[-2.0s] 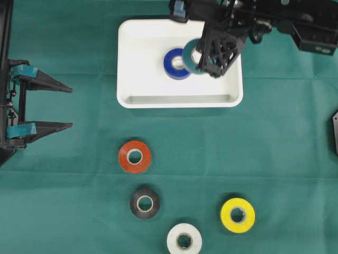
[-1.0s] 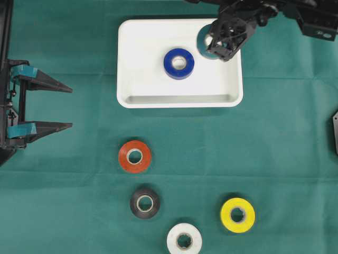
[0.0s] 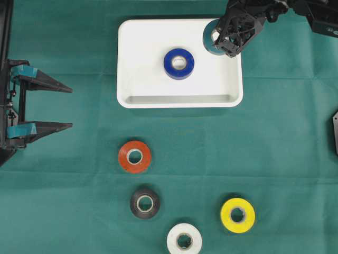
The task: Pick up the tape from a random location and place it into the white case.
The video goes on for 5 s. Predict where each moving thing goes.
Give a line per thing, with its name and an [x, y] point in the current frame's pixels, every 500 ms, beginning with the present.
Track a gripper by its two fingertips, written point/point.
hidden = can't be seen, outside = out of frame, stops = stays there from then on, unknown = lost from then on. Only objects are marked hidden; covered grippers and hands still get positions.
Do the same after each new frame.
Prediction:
teal tape roll: [219, 37] [219, 37] [216, 48] [214, 61] [213, 64] [213, 65] [213, 65] [213, 66] [213, 66] hidden [213, 66]
robot's right gripper: [216, 30]/[223, 19] [215, 29]/[223, 19] [213, 39]/[219, 29] [211, 55]/[216, 46] [209, 58]/[215, 49] [209, 60]/[216, 49] [207, 60]/[223, 35] [216, 44]/[234, 17] [203, 82]/[215, 51] [197, 118]/[203, 84] [228, 115]/[233, 78]

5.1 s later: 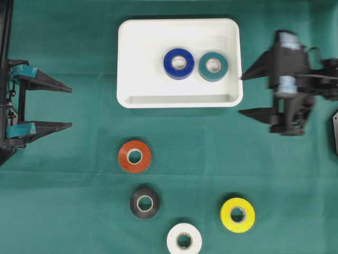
robot's left gripper: [71, 89]/[70, 128] [71, 89]/[70, 128] [71, 89]/[70, 129] [72, 110]/[65, 151] [69, 136]/[54, 177] [91, 145]/[75, 188] [143, 162]/[128, 205] [154, 166]/[140, 209] [155, 164]/[142, 204] stops
robot's right gripper: [237, 114]/[242, 76] [281, 115]/[284, 78] [286, 122]/[288, 86] stops

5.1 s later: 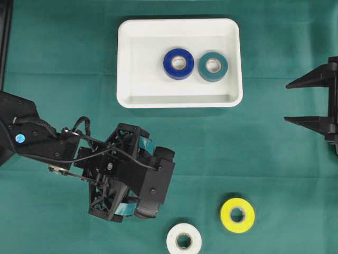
robot's left gripper: [154, 163]/[142, 203] [156, 164]/[143, 204] [156, 169]/[144, 204] [158, 176]/[147, 208] [156, 183]/[148, 202] [152, 189]/[149, 195] [153, 190]/[150, 196] [154, 190]/[151, 197] [150, 186]/[146, 194] [143, 184]/[140, 192] [143, 184]/[140, 192]

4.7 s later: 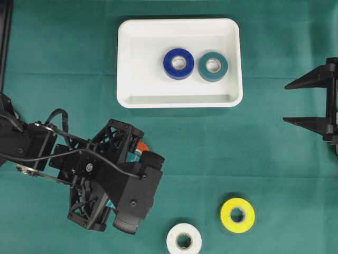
black tape roll: hidden hidden hidden [149, 123] [142, 71] [135, 29] [135, 29] [135, 30] [135, 35] [135, 40] [138, 48]
robot's left gripper: [143, 184]/[140, 192] [143, 184]/[140, 192] [148, 168]/[145, 177] [155, 97]/[154, 105] [141, 31]/[143, 38] [133, 13]/[136, 19] [133, 13]/[136, 19] [133, 13]/[135, 20] [133, 13]/[135, 20] [132, 23]/[135, 29] [139, 39]/[141, 45]

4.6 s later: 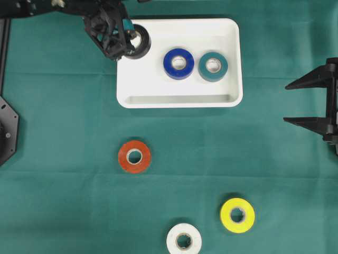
black tape roll: [135, 41] [139, 50] [142, 59] [143, 65] [143, 67] [143, 67] [143, 67] [143, 67] hidden hidden hidden
robot's left gripper: [133, 28]/[135, 34] [141, 41]/[144, 46] [142, 48]/[144, 54] [142, 53]/[144, 58] [137, 45]/[148, 71] [139, 35]/[149, 61] [136, 22]/[147, 50] [136, 22]/[147, 51] [155, 71]/[158, 104] [149, 77]/[150, 111] [118, 67]/[119, 104]

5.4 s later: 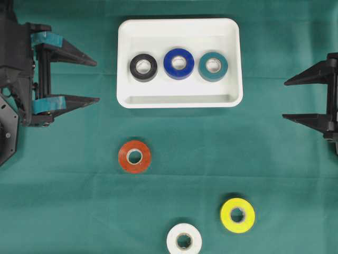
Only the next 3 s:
robot's left gripper: [97, 63]/[99, 102] [90, 65]/[92, 104] [86, 66]/[88, 105] [87, 66]/[88, 105] [87, 67]/[88, 106] [87, 67]/[89, 106] [89, 68]/[91, 107]
robot's right gripper: [284, 118]/[287, 82] [284, 116]/[286, 79] [284, 114]/[286, 76] stops

